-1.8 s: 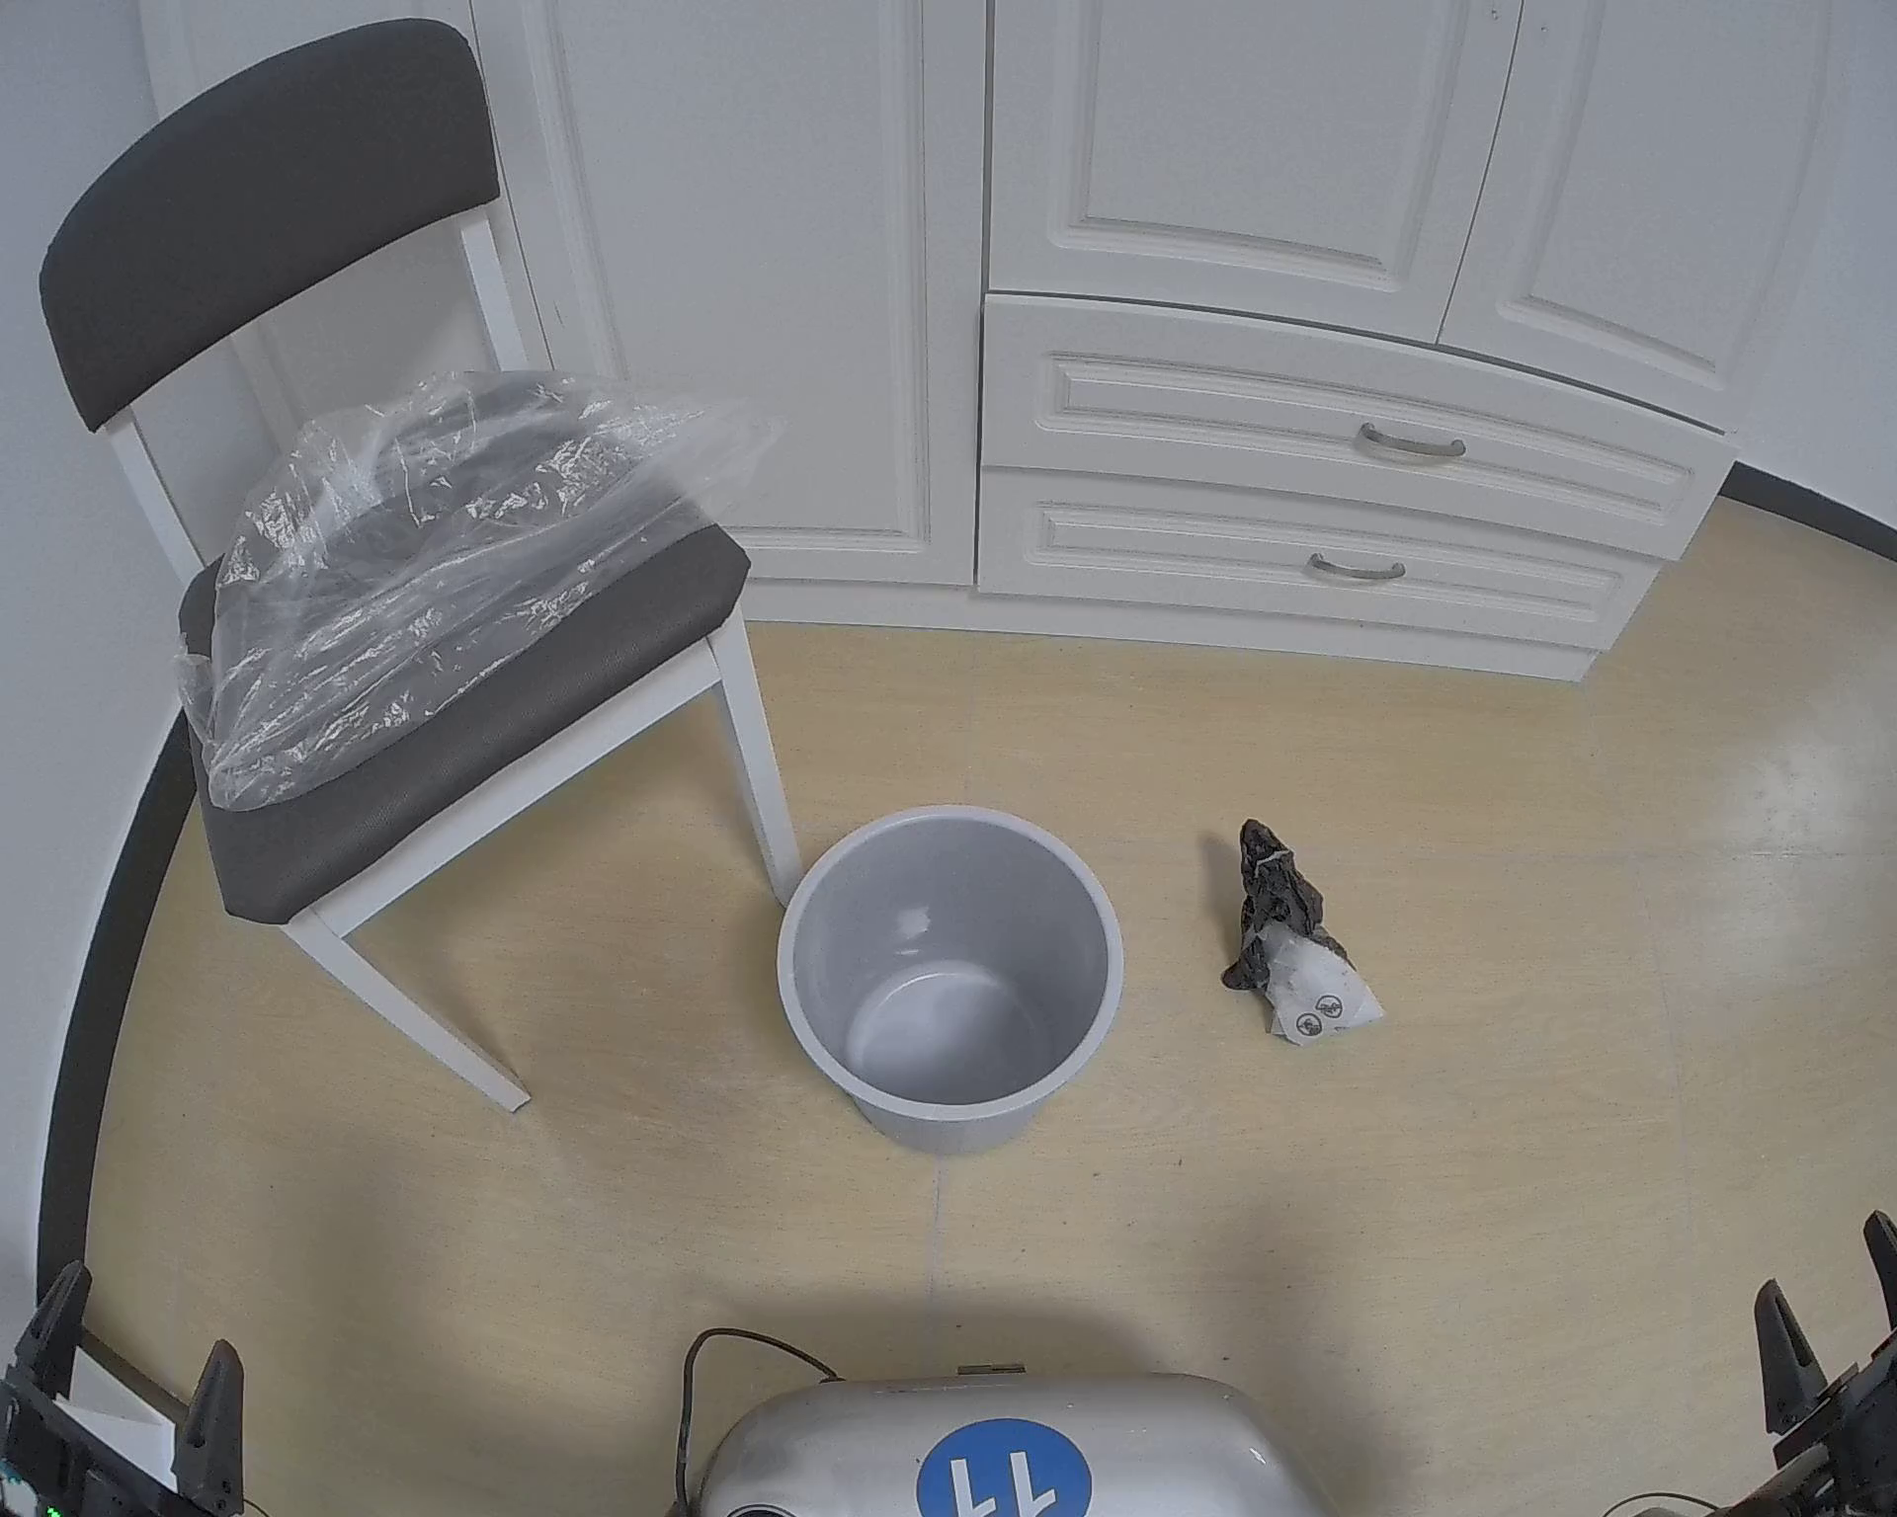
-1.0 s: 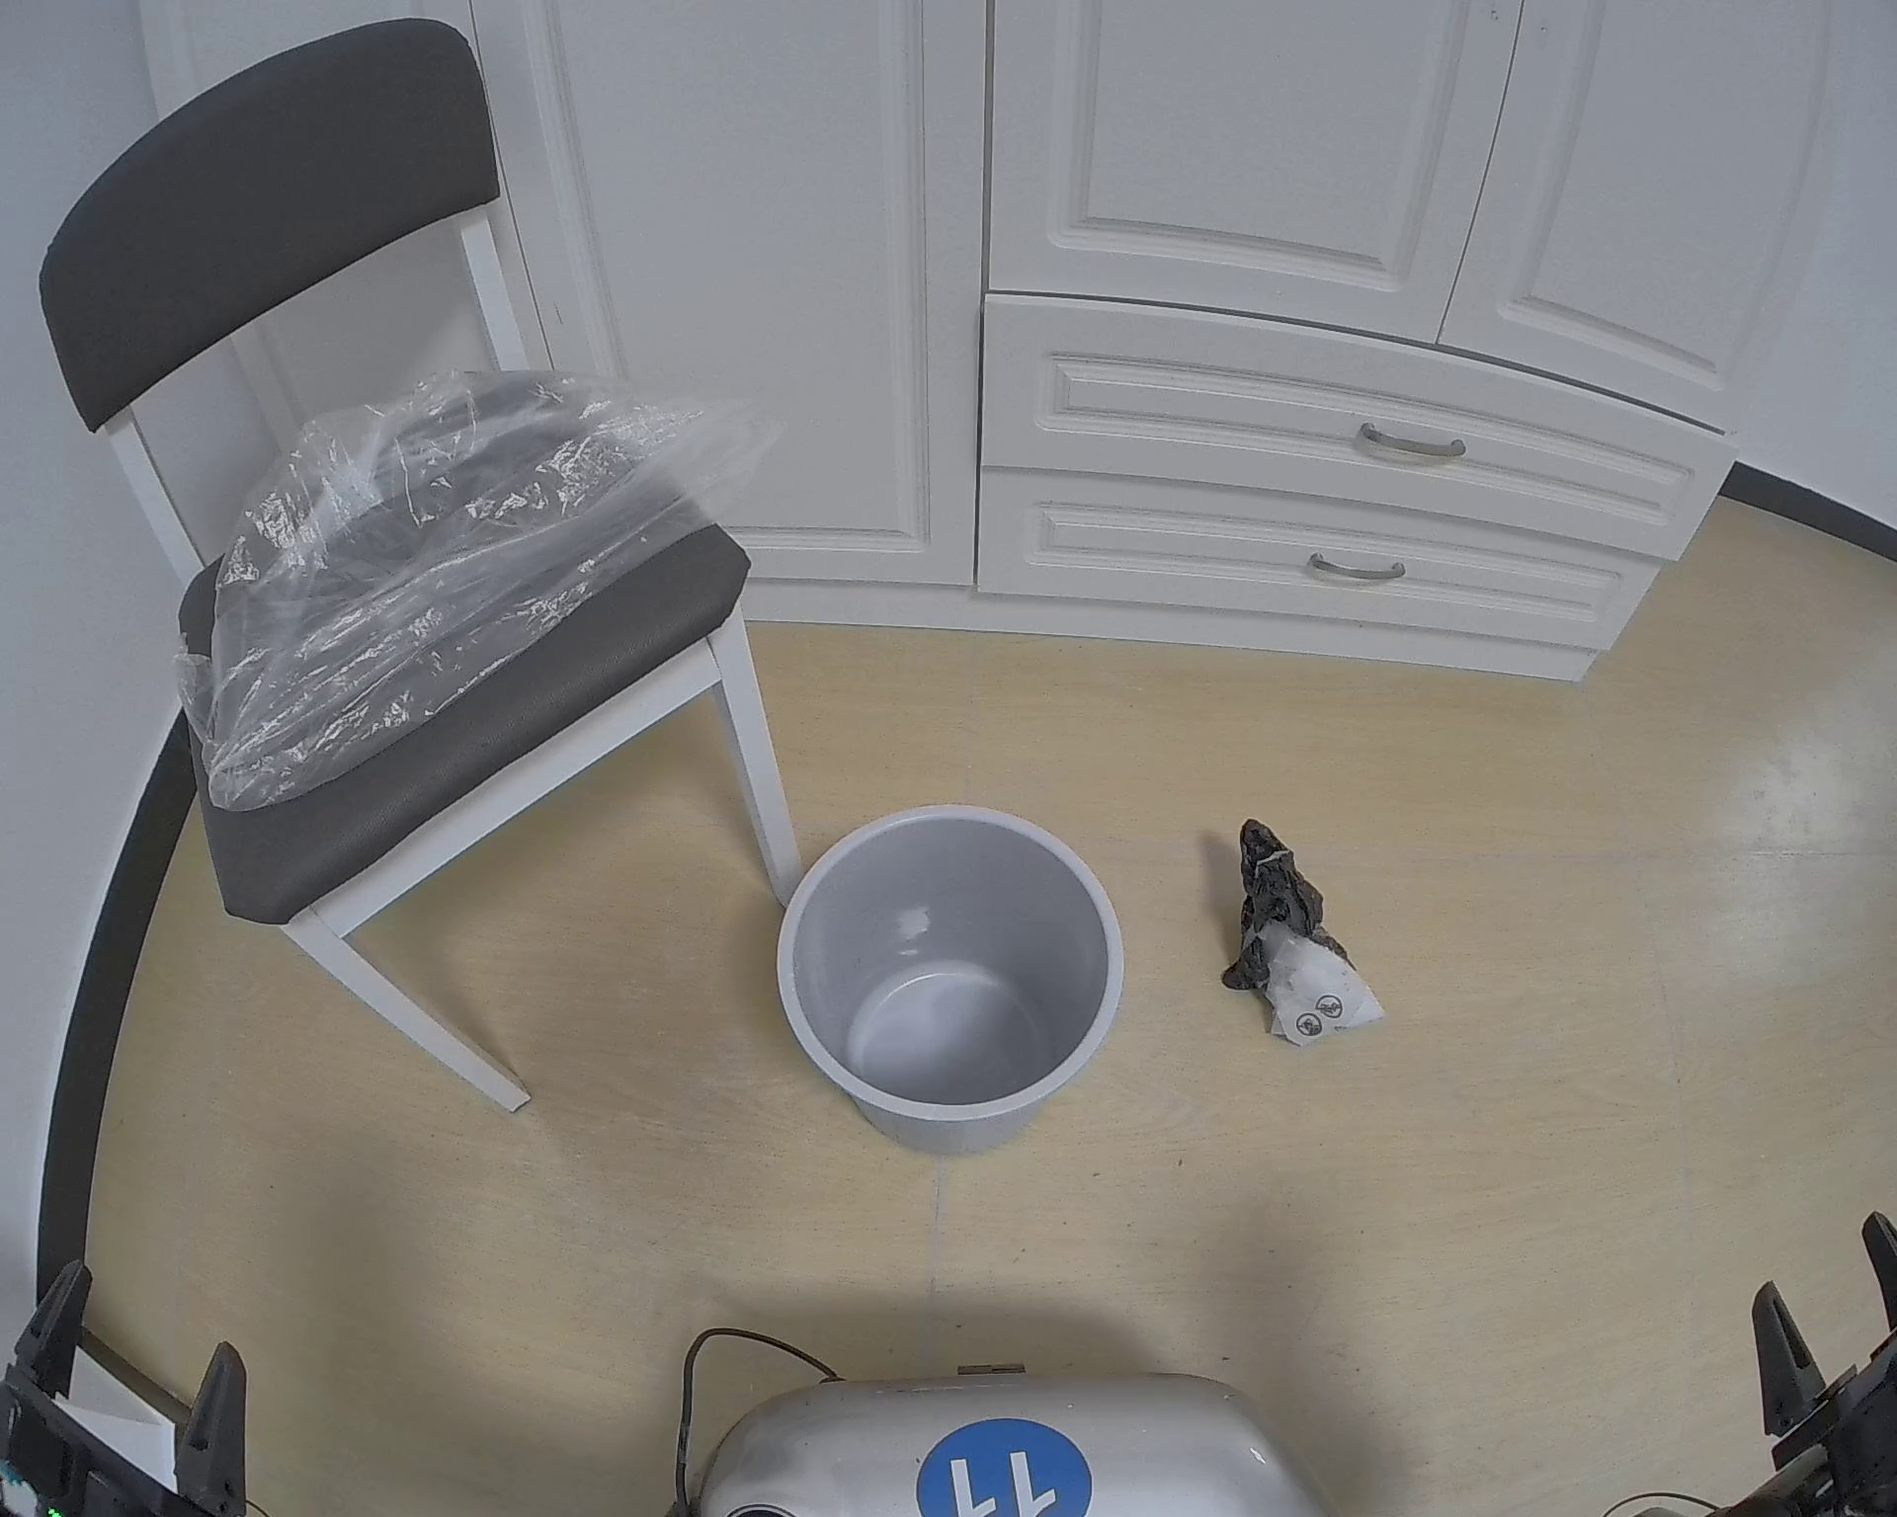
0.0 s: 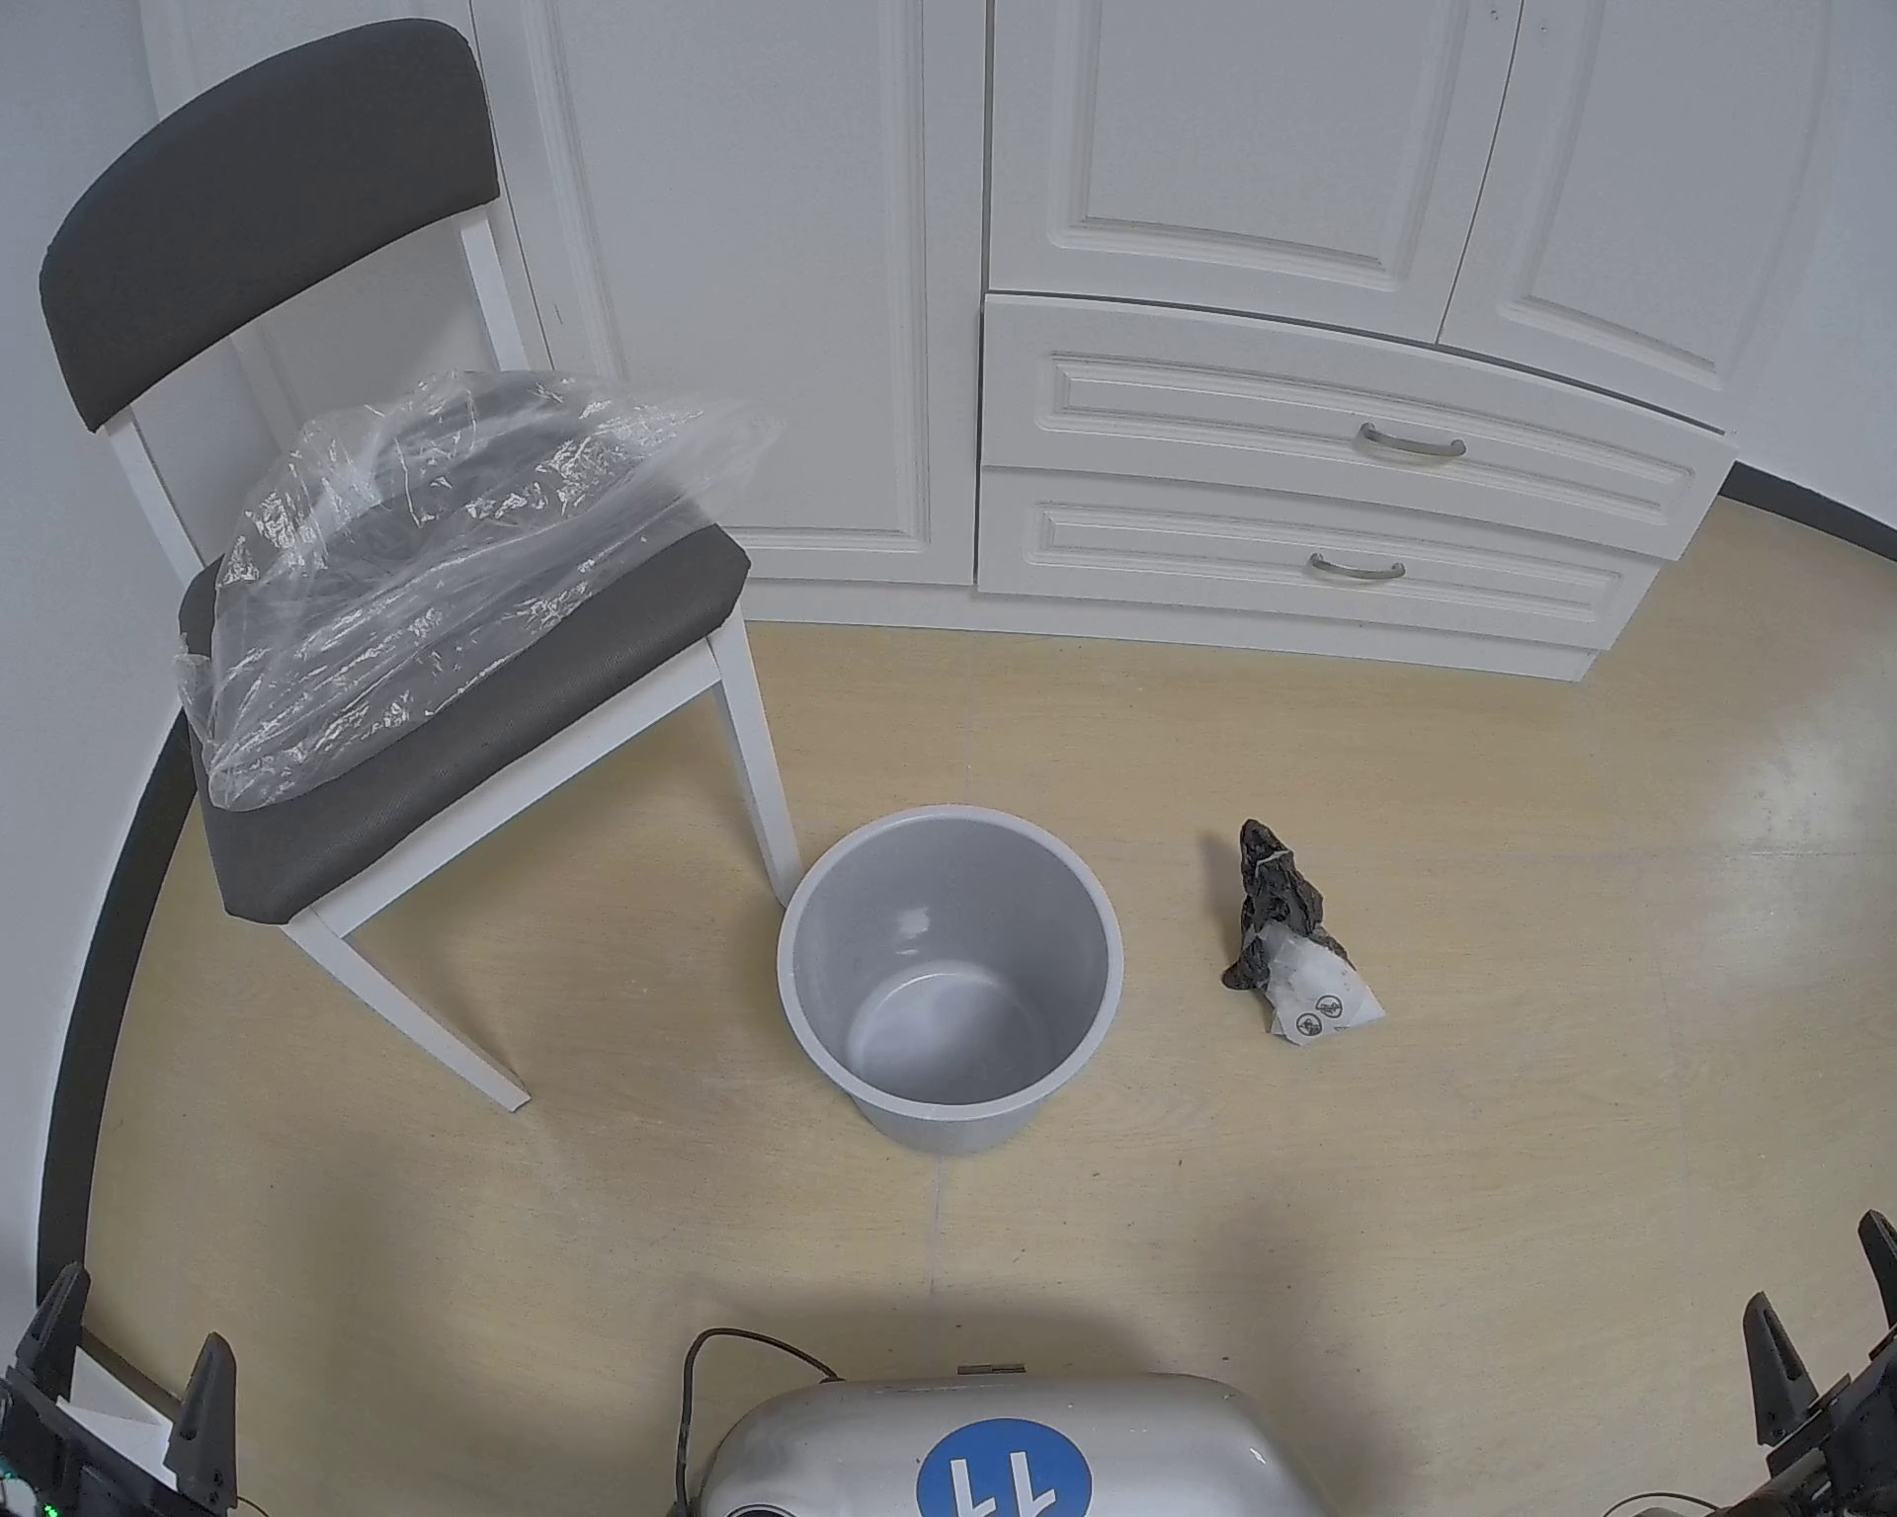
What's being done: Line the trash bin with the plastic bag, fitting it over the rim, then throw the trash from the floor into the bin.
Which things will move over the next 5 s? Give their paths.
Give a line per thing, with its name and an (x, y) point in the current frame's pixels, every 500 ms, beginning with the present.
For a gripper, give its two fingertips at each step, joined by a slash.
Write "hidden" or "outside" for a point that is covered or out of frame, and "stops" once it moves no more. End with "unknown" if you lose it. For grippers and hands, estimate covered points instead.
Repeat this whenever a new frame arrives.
clear plastic bag: (445, 563) (445, 563) (445, 563) (445, 563) (445, 563) (445, 563) (445, 563) (431, 564) (408, 566) (383, 574) (374, 578)
robot's left gripper: (85, 1273)/(217, 1338) (25, 1200)/(154, 1312) (48, 1150)/(182, 1257) (6, 849)/(130, 864) (26, 760)/(160, 748) (77, 825)/(205, 813) (123, 798)/(232, 751) (173, 778)/(275, 705) (101, 805)/(193, 733) (29, 796)/(108, 724) (32, 799)/(111, 734)
robot's right gripper: (1759, 1299)/(1864, 1221) (1818, 1254)/outside (1800, 1127)/(1889, 1044) (1806, 700)/(1892, 730) (1657, 624)/(1759, 675) (1596, 652)/(1703, 707) (1501, 661)/(1620, 725) (1479, 675)/(1602, 735) stops

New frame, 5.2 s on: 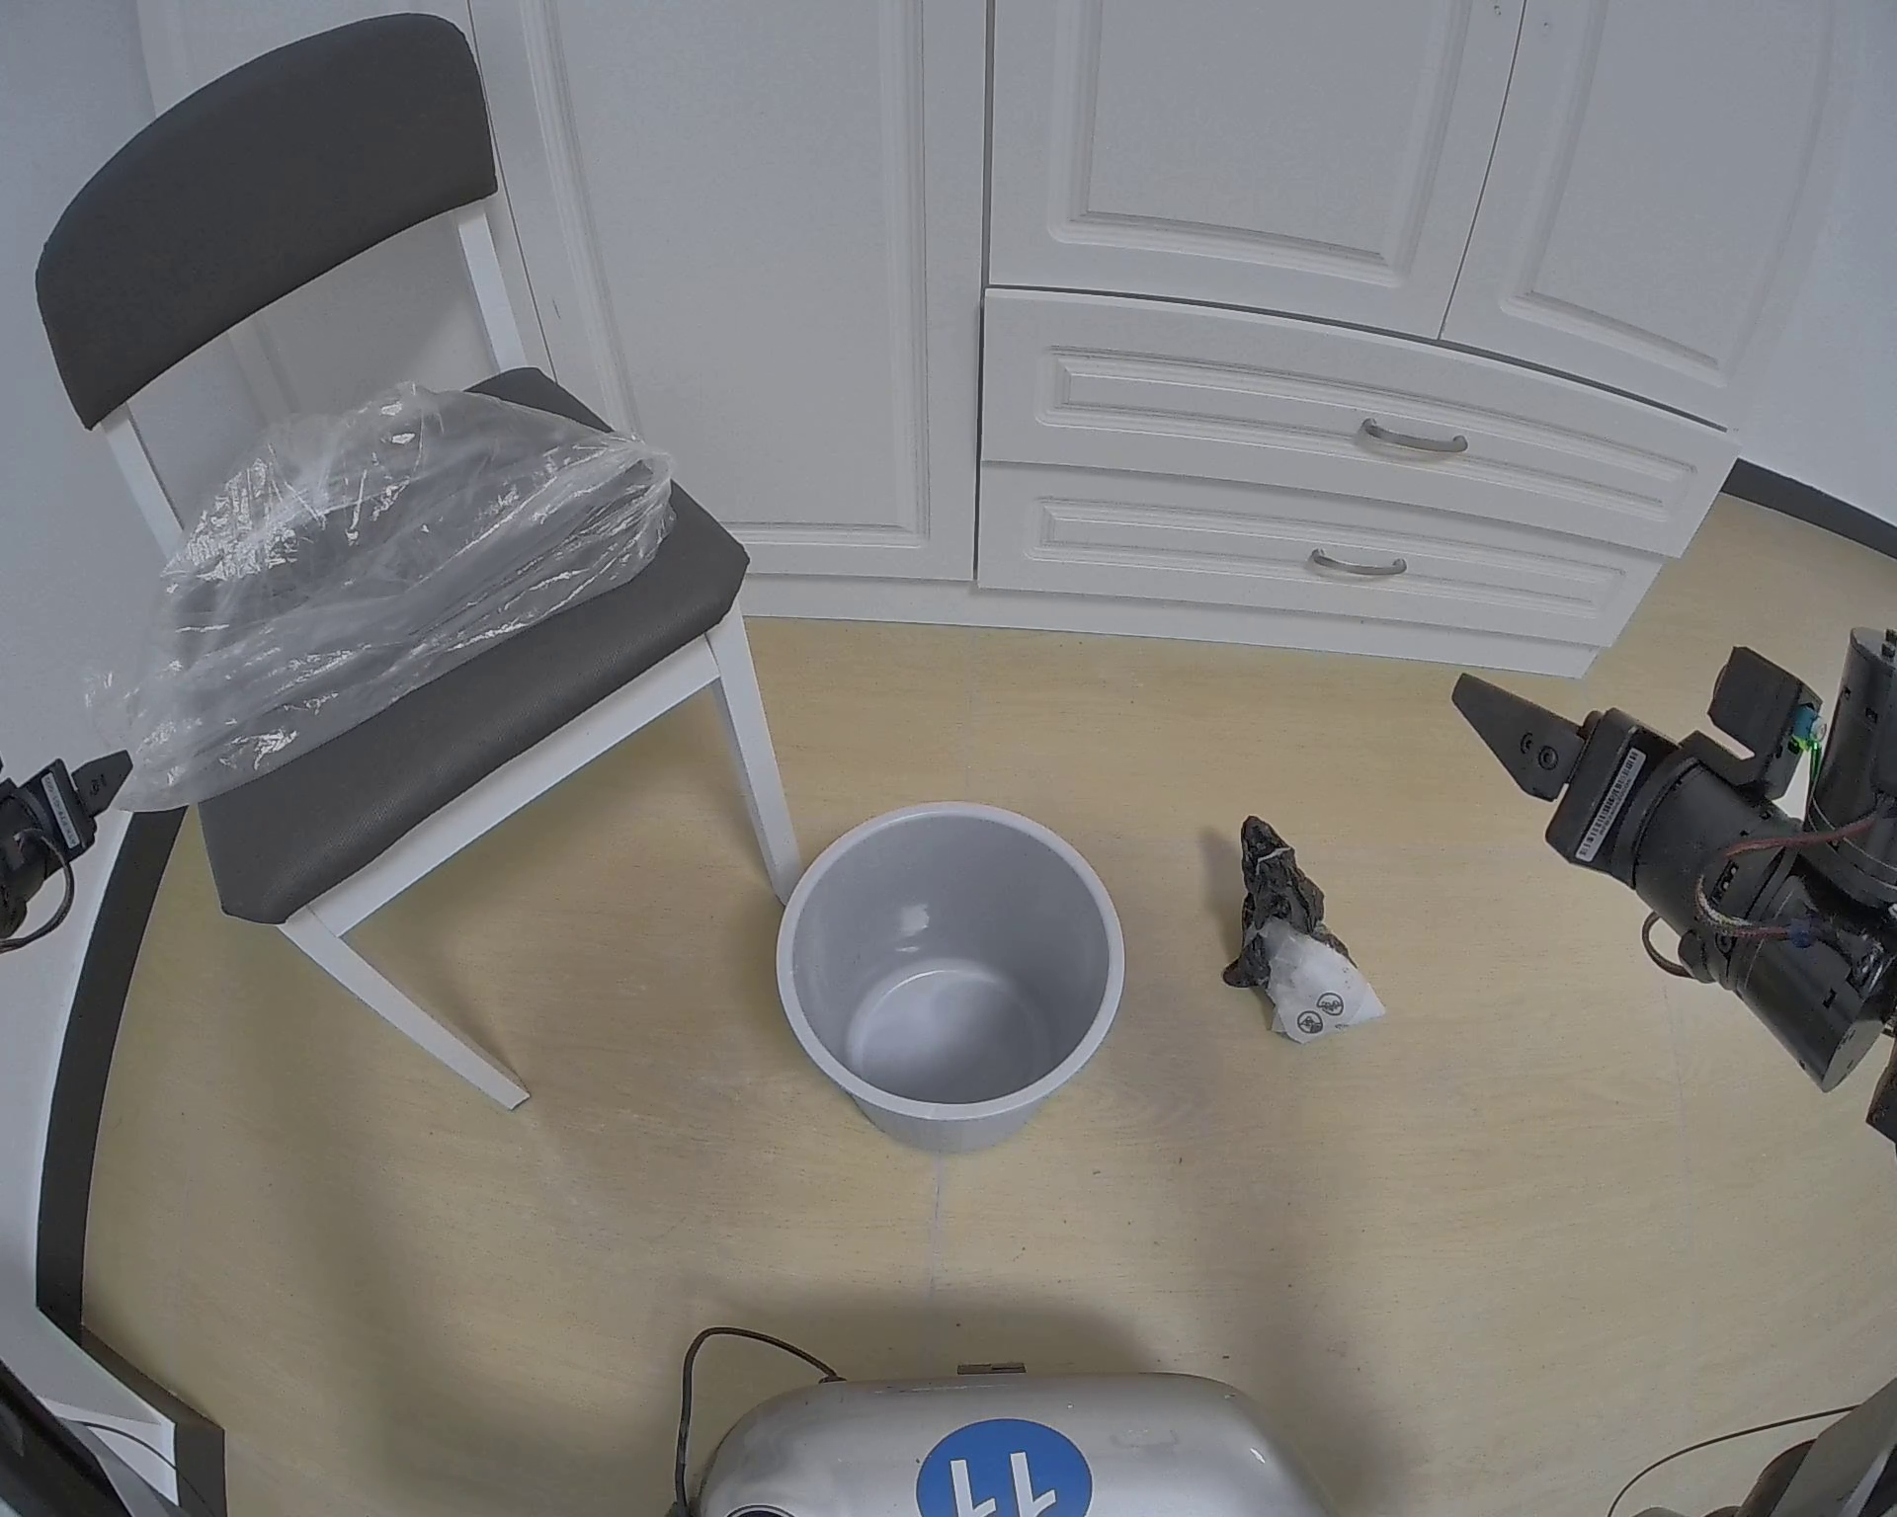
robot's left gripper: (39, 817)/(121, 761) (58, 851)/(135, 797) (57, 797)/(121, 724) (55, 768)/(114, 689) (63, 781)/(124, 711) (108, 732)/(186, 680) (100, 659)/(184, 691) (37, 752)/(116, 794) (36, 775)/(115, 801) (42, 752)/(122, 747) (58, 719)/(140, 709)
robot's right gripper: (1466, 686)/(1595, 743) (1442, 716)/(1575, 766) (1445, 709)/(1577, 761) (1445, 706)/(1578, 758) (1444, 707)/(1577, 759) (1464, 697)/(1598, 750) (1460, 756)/(1598, 792) (1448, 784)/(1588, 813) (1448, 783)/(1589, 812) (1452, 777)/(1592, 807) (1466, 761)/(1604, 793)

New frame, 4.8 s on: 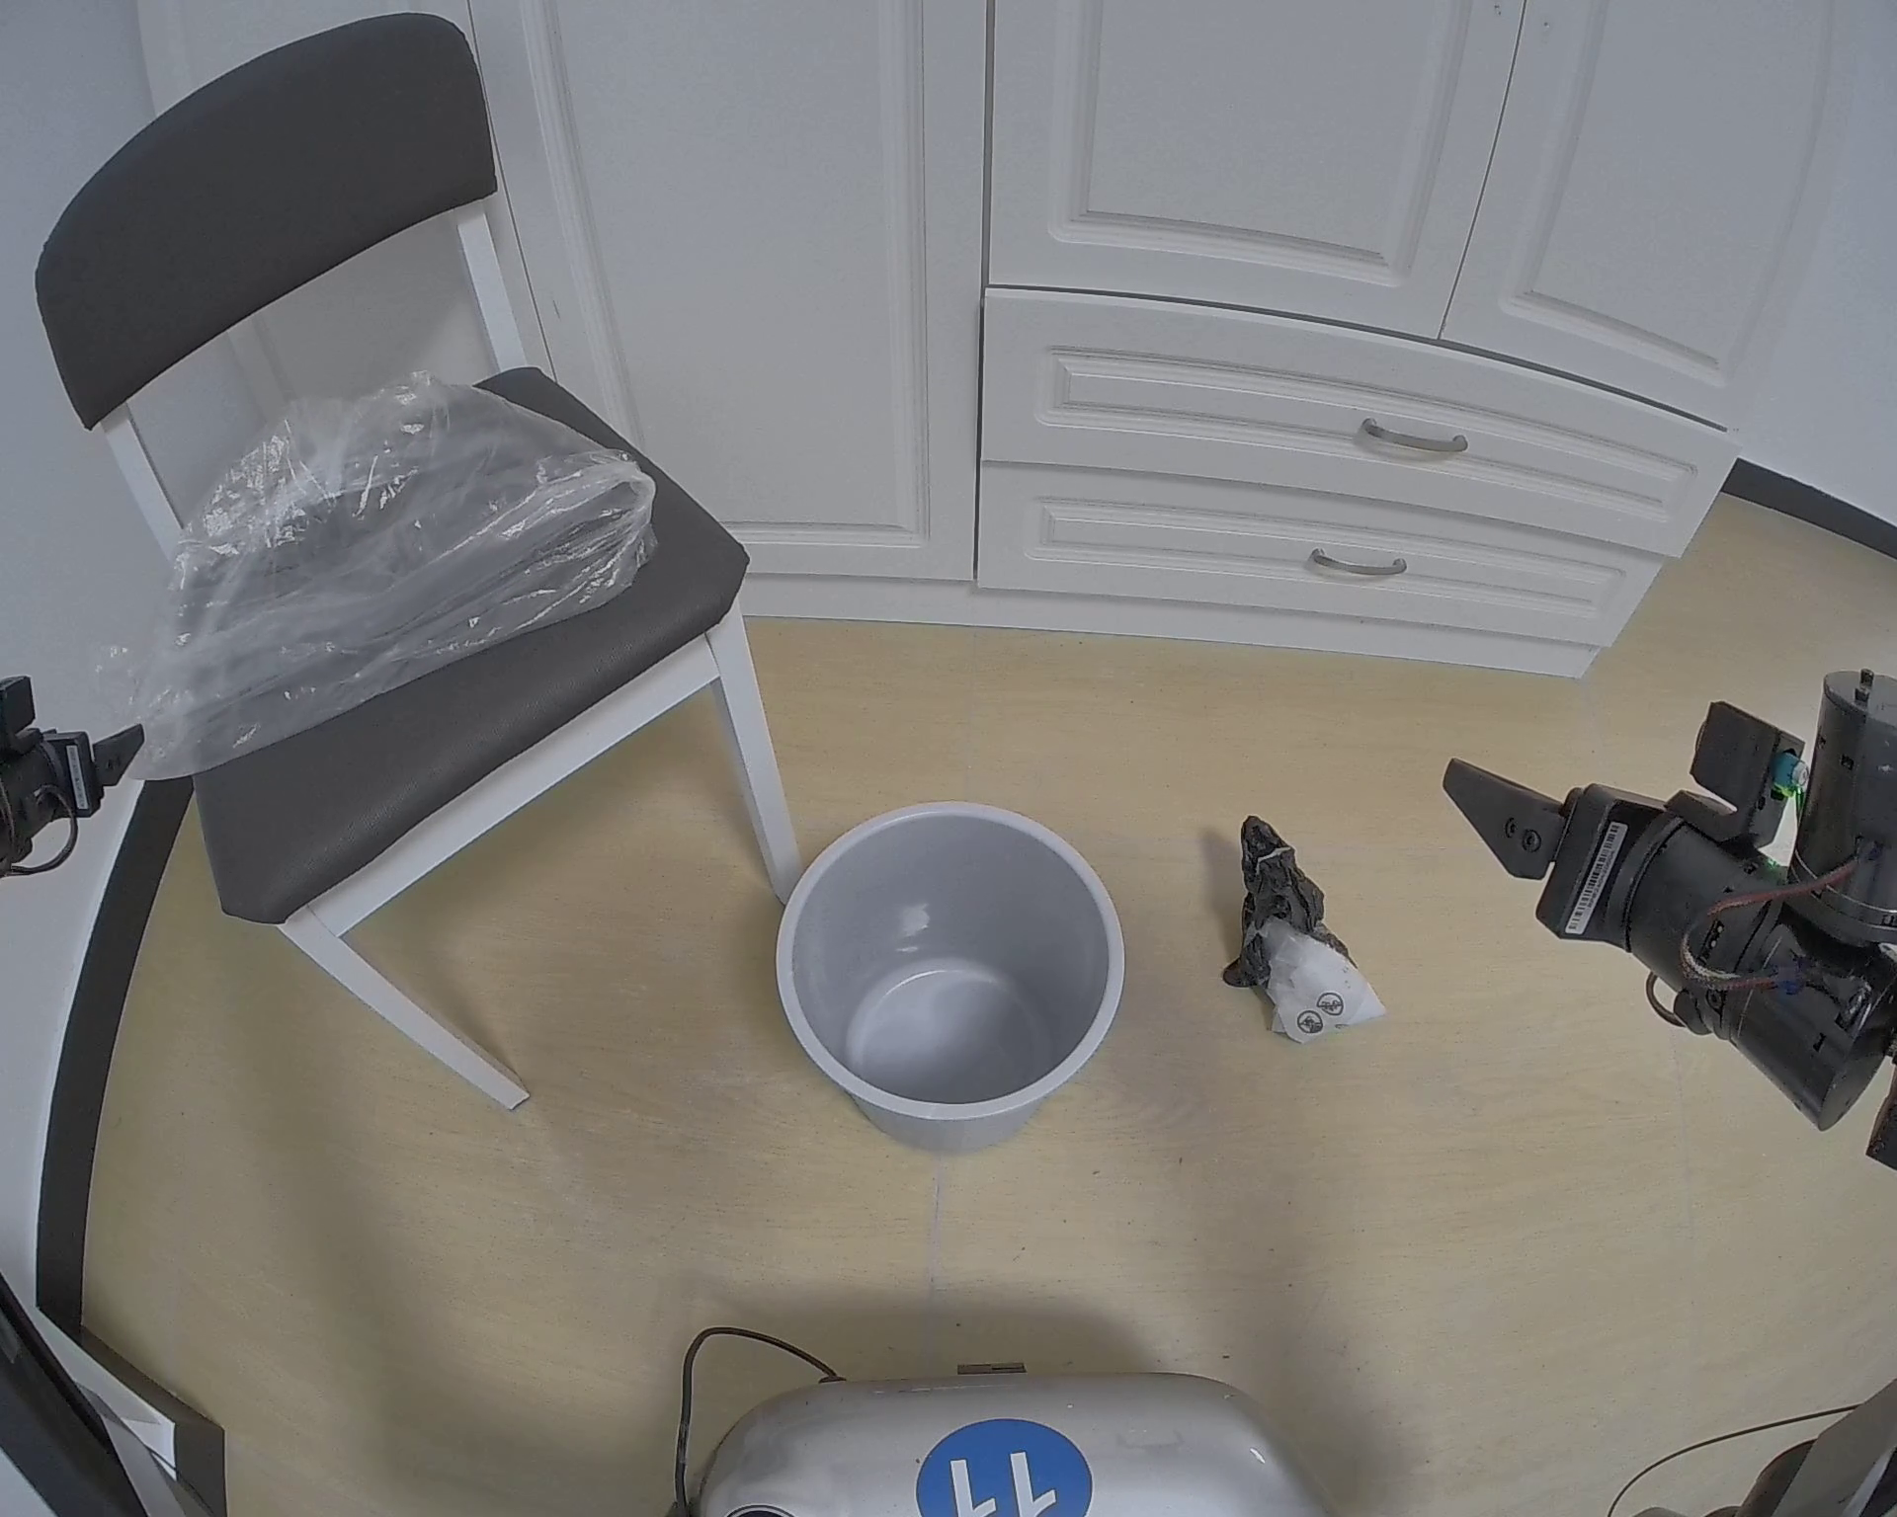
clear plastic bag: (374, 566) (379, 560) (379, 557) (409, 548) (439, 539) (507, 530) (569, 530) (593, 569) (618, 608) (544, 744) (496, 826)
robot's left gripper: (52, 739)/(134, 733) (94, 741)/(171, 724) (114, 706)/(178, 692) (148, 681)/(152, 680) (188, 624)/(192, 623) (278, 569)/(283, 567) (338, 493)/(346, 490) (327, 479)/(336, 476) (309, 459)/(317, 454) (253, 451)/(259, 446) (224, 433)/(228, 428)
robot's right gripper: (1458, 770)/(1598, 801) (1476, 749)/(1613, 783) (1481, 742)/(1617, 778) (1521, 712)/(1658, 738) (1604, 732)/(1738, 723) (1597, 738)/(1732, 725) (1573, 714)/(1713, 700) (1506, 747)/(1643, 729) (1269, 787)/(1431, 775) (1189, 891)/(1366, 851) (1054, 1050)/(1248, 972)

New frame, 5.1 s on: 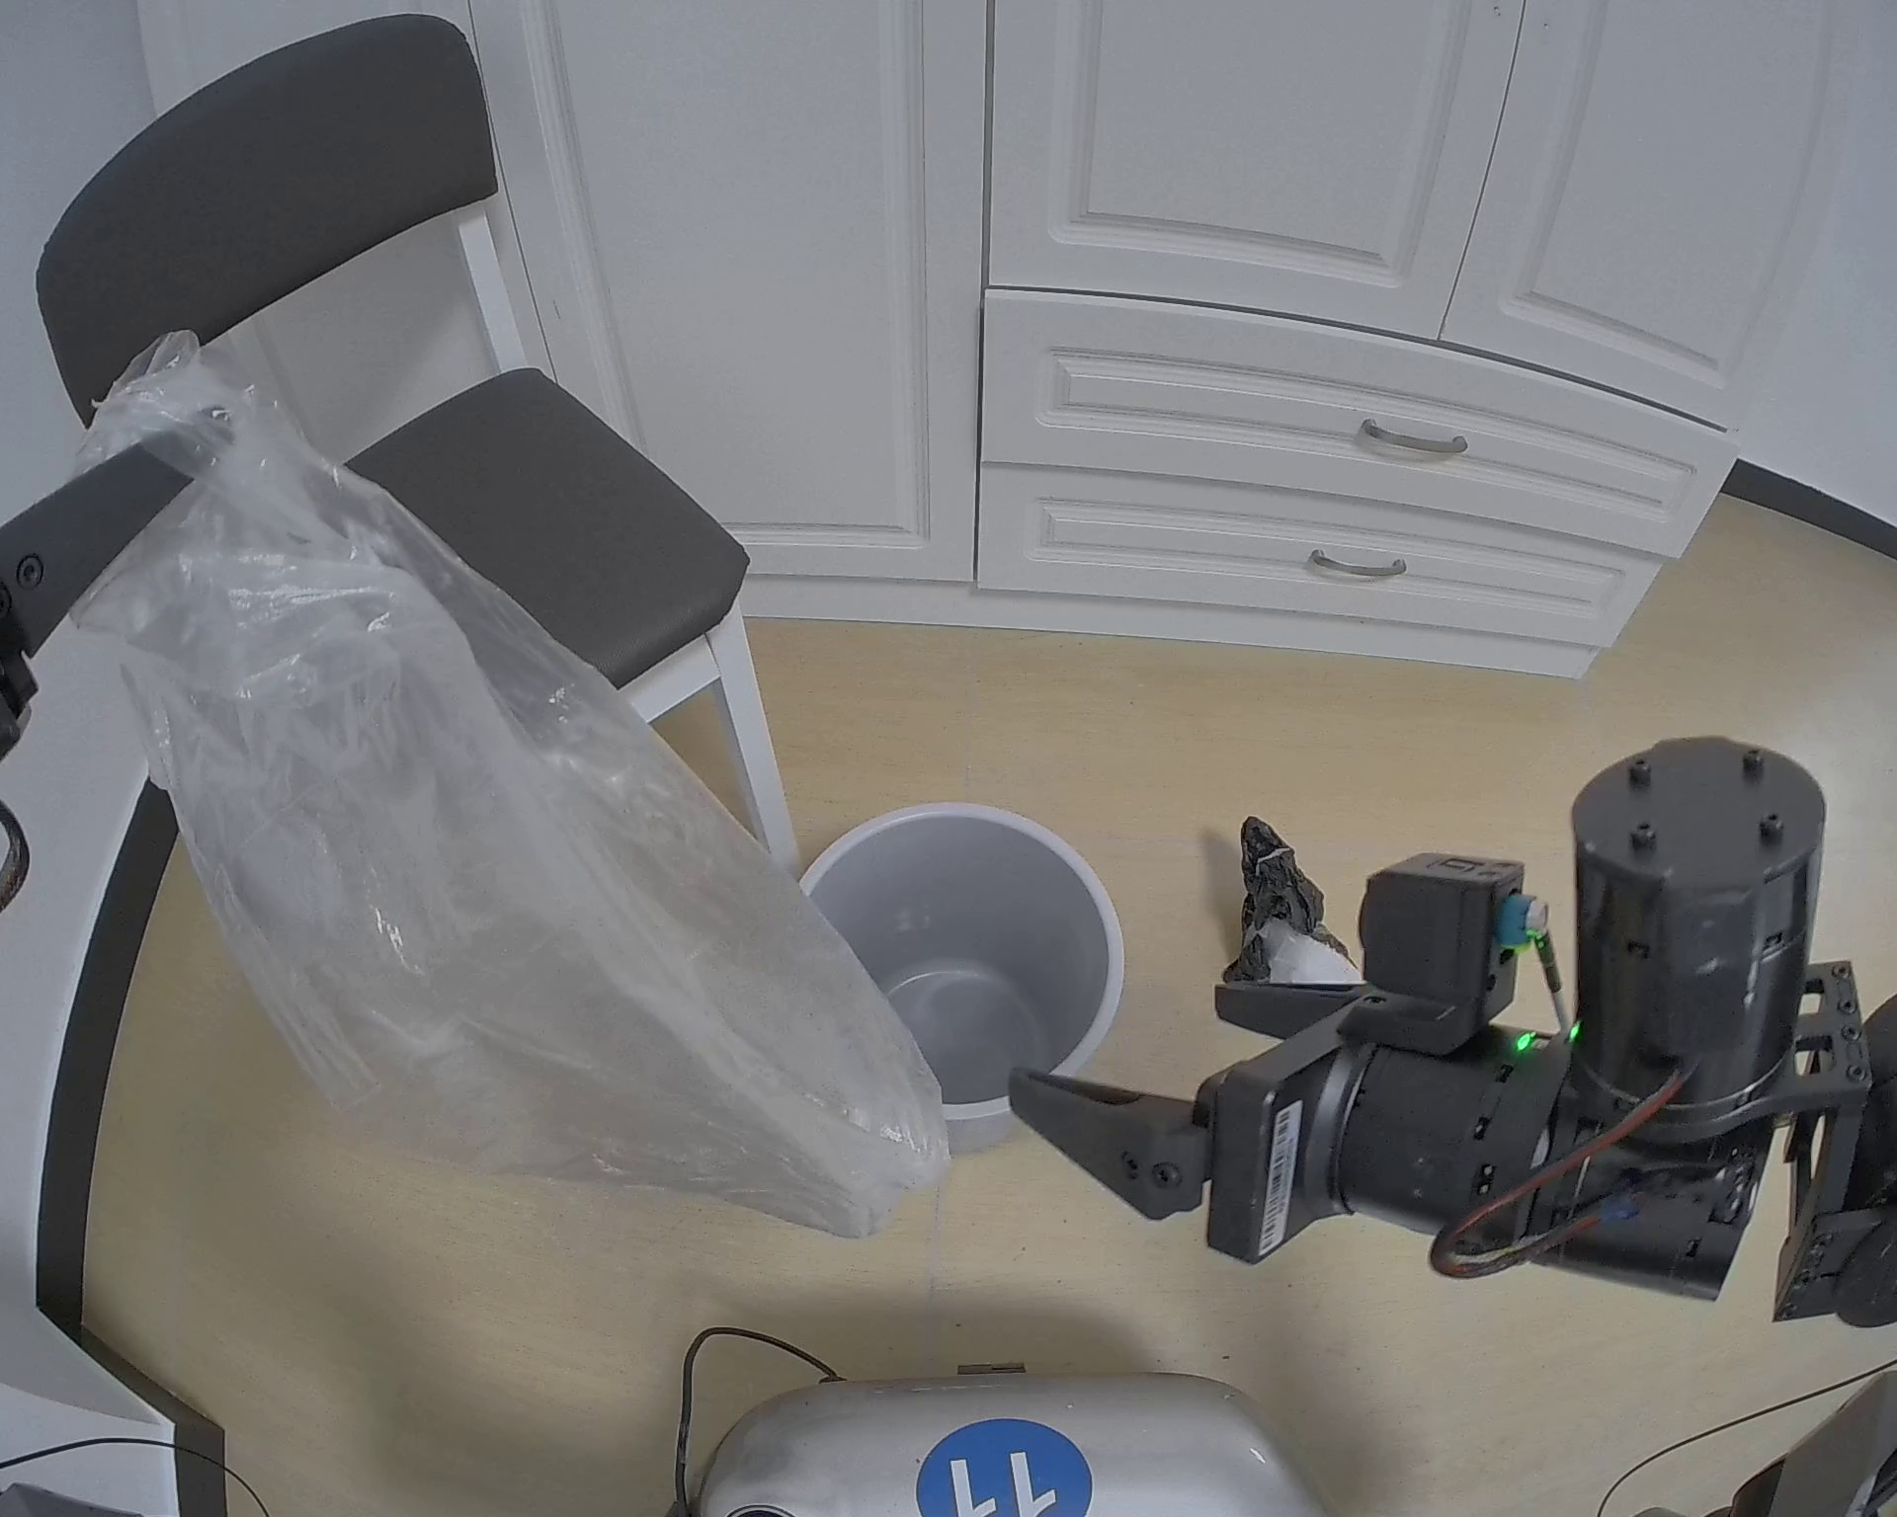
clear plastic bag: (489, 838) (465, 815) (474, 806) (474, 779) (437, 783) (408, 794) (377, 835) (353, 862) (335, 877) stops
robot's left gripper: (214, 427)/(218, 422) (181, 415)/(182, 410) (97, 380)/(92, 375) (16, 318)/(8, 312) outside outside outside outside outside stops
robot's right gripper: (1023, 1082)/(1220, 1001) (909, 1103)/(1115, 1031) (895, 1024)/(1105, 977) (916, 1001)/(1122, 958) (907, 1018)/(1112, 974) (834, 1045)/(1044, 1008) (741, 1112)/(949, 1067) (746, 1124)/(953, 1076) (756, 1112)/(965, 1062) (762, 1099)/(970, 1052) (789, 1104)/(928, 1071)

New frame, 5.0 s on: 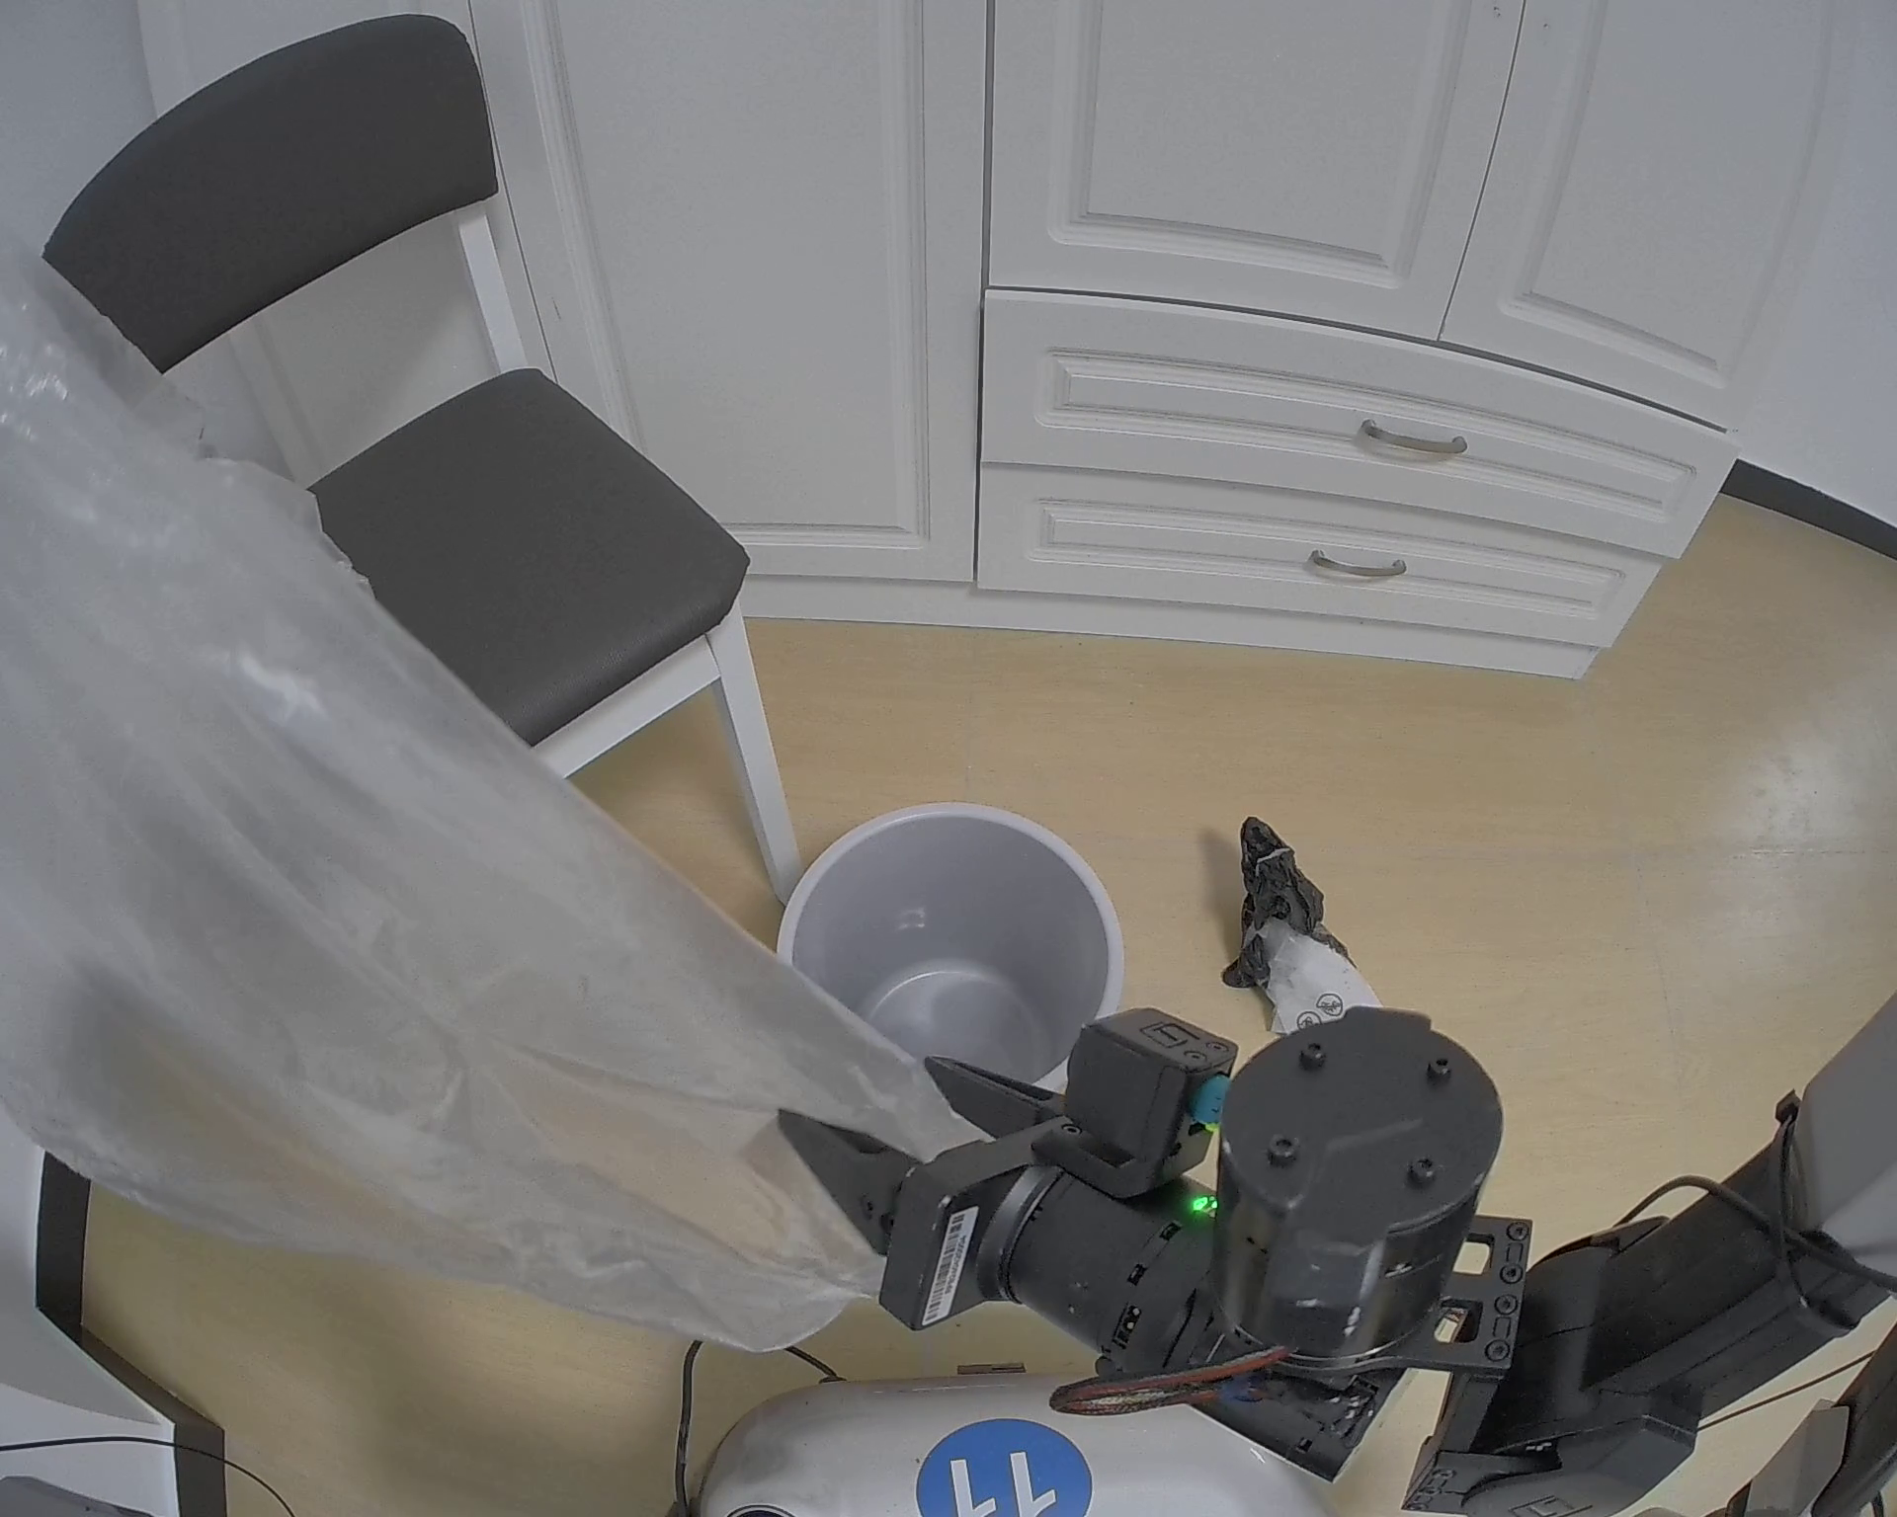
clear plastic bag: (332, 877) (403, 812) (492, 818) (685, 907) (850, 911) (882, 884) (877, 889) (882, 863) (887, 865) (910, 916) (945, 971)
robot's left gripper: outside outside (0, 447)/outside (239, 793)/(241, 806) (407, 962)/(416, 975) (384, 940)/(393, 950) (343, 879)/(352, 887) (341, 857)/(350, 864) (325, 838)/(333, 844) (404, 871)/(413, 878) (545, 840)/(555, 848)
robot's right gripper: (789, 1104)/(928, 1071) (869, 1026)/(880, 1024) (1050, 897)/(1061, 894) (1246, 699)/(1256, 698) (1369, 570)/(1379, 570) (1401, 623)/(1411, 622) (1433, 740)/(1443, 736) (1446, 751)/(1456, 747) (1453, 747)/(1463, 743) (1423, 778)/(1433, 774) (1363, 804)/(1373, 799)

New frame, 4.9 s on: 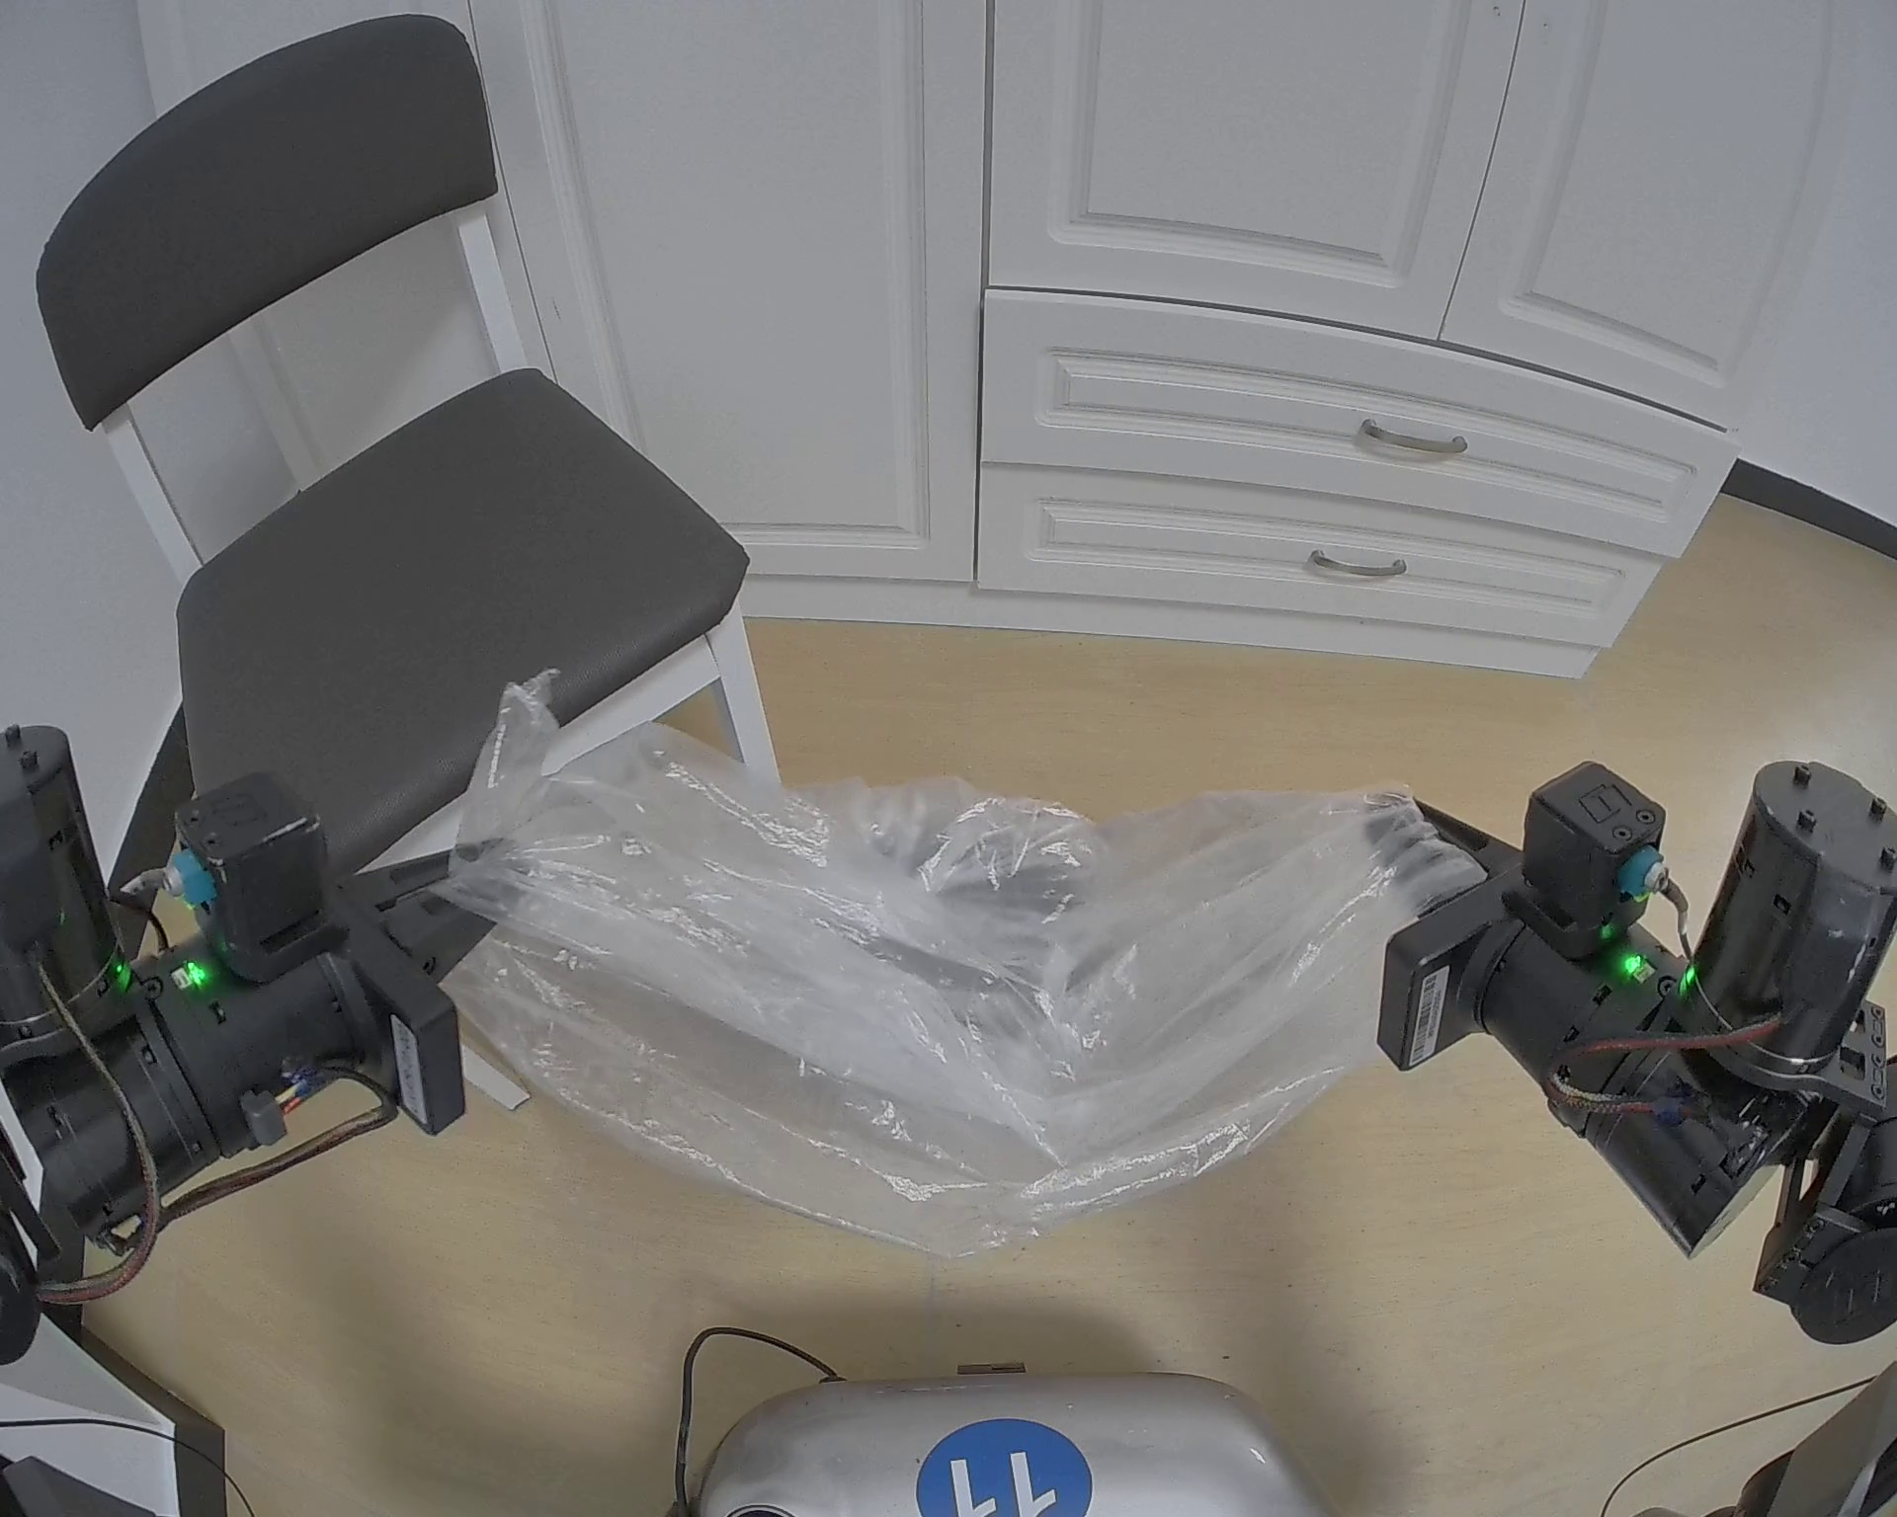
clear plastic bag: (934, 975) (988, 955) (1003, 950) (1001, 954) (971, 972) (985, 1009) (1043, 1013) (943, 957) (925, 998) (937, 1013) (922, 1010)
robot's left gripper: (515, 853)/(524, 861) (661, 843)/(672, 851) (797, 784)/(809, 789) (899, 859)/(912, 864) (921, 893)/(932, 898) (934, 897)/(945, 901) (962, 841)/(973, 845) (920, 765)/(931, 768) (934, 840)/(944, 843) (951, 885)/(960, 888) (903, 869)/(912, 871)
robot's right gripper: (1377, 813)/(1387, 808) (1291, 800)/(1302, 794) (1184, 826)/(1195, 821) (1084, 905)/(1095, 899) (1041, 891)/(1052, 886) (1029, 975)/(1039, 972) (1102, 870)/(1112, 868) (1019, 839)/(1028, 840) (997, 906)/(1006, 908) (997, 919)/(1005, 921) (1001, 892)/(1008, 894)

